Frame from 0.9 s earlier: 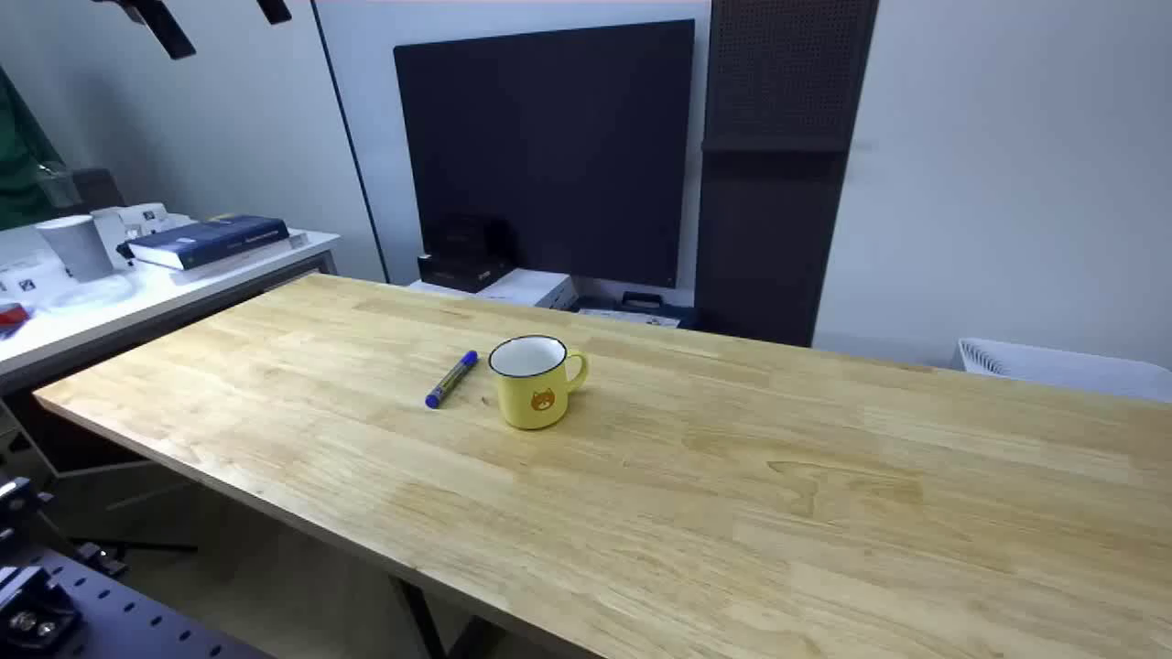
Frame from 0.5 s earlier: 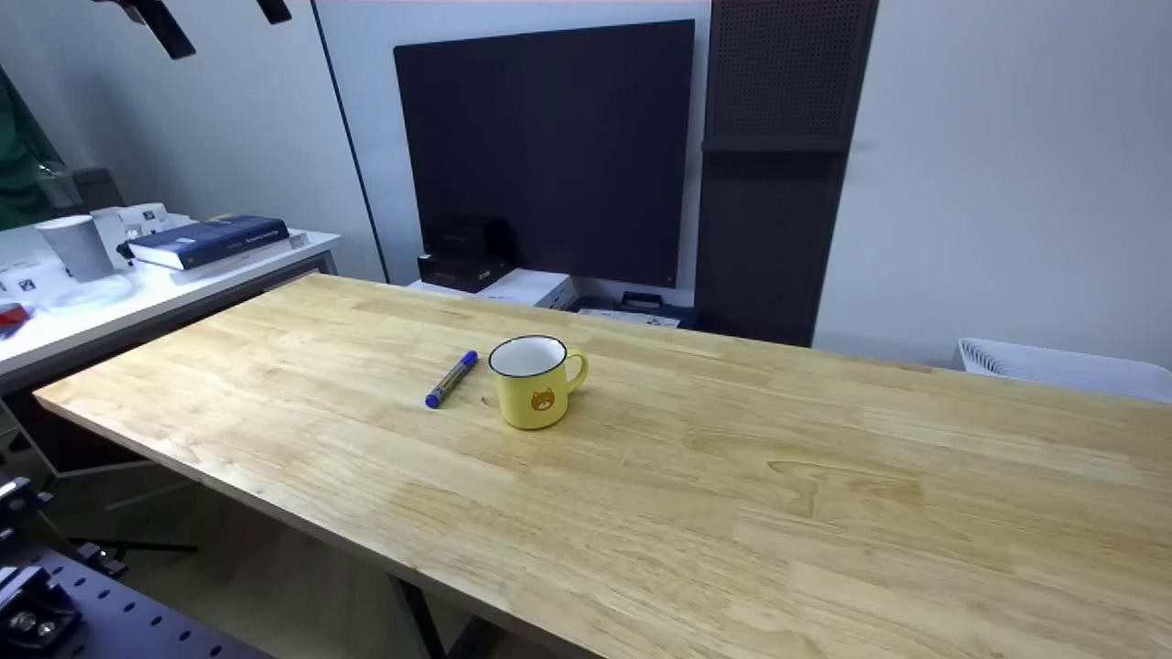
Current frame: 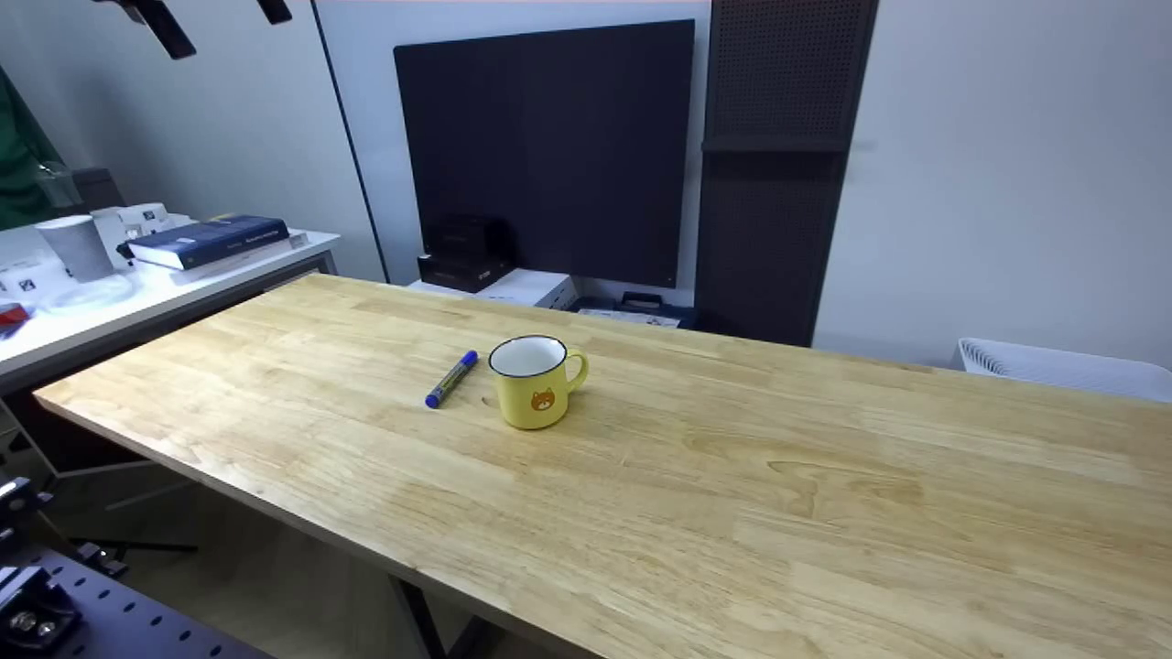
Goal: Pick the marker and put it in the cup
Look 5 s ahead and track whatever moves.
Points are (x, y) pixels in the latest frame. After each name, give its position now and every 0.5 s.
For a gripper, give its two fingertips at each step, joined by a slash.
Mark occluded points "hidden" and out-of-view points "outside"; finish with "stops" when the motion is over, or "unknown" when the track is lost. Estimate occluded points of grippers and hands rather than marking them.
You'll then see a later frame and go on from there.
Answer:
blue marker: (452, 379) (452, 379) (452, 379) (452, 379) (452, 379) (452, 379) (452, 379) (452, 379) (452, 379) (446, 340) (441, 300)
gripper: (280, 17)/(191, 49) (381, 85)/(302, 110) (447, 201)/(375, 215) (474, 248)/(410, 262) (474, 255)/(412, 266) (432, 301)/(376, 299) (438, 348)/(385, 343) (456, 380)/(405, 373) (462, 389)/(428, 384) (458, 385)/(446, 384) (463, 349)/(452, 348)

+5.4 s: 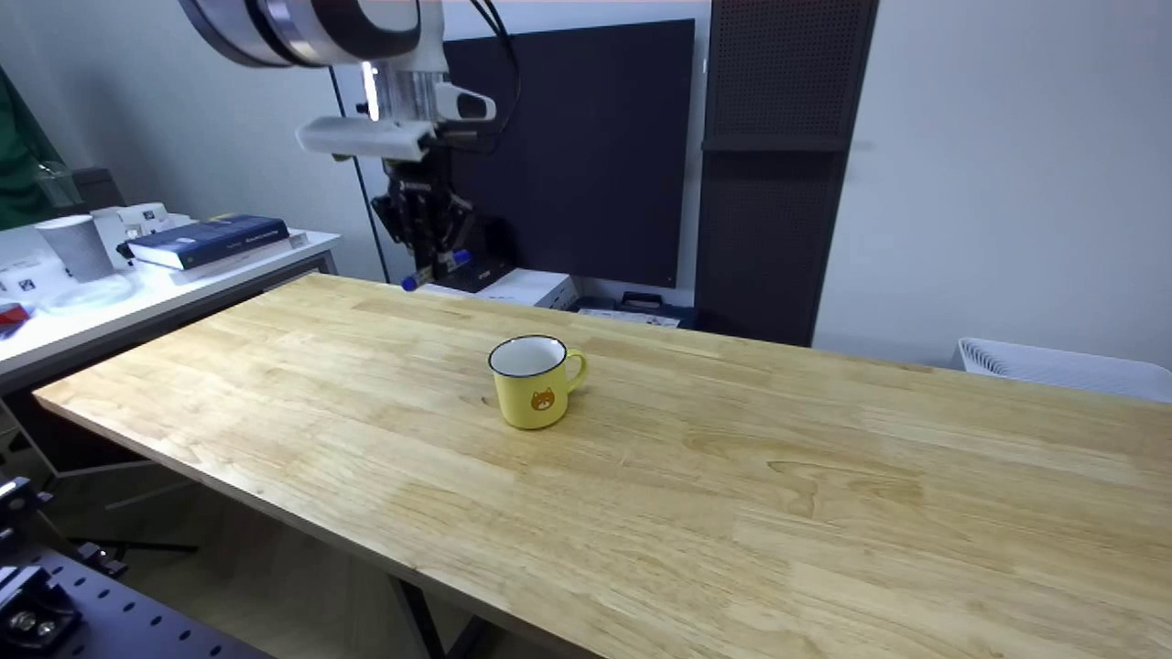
blue marker: (436, 269) (426, 282) (415, 295) (455, 334) (469, 335) (474, 335) (466, 341) (472, 358) (498, 364) (513, 369) (522, 374)
gripper: (441, 278)/(428, 276) (403, 227)/(390, 226) (410, 292)/(398, 288) (457, 346)/(445, 341) (472, 345)/(461, 340) (475, 346)/(464, 339) (465, 352)/(455, 345) (472, 369)/(462, 361) (498, 378)/(488, 369) (519, 367)/(509, 359) (534, 367)/(506, 345)

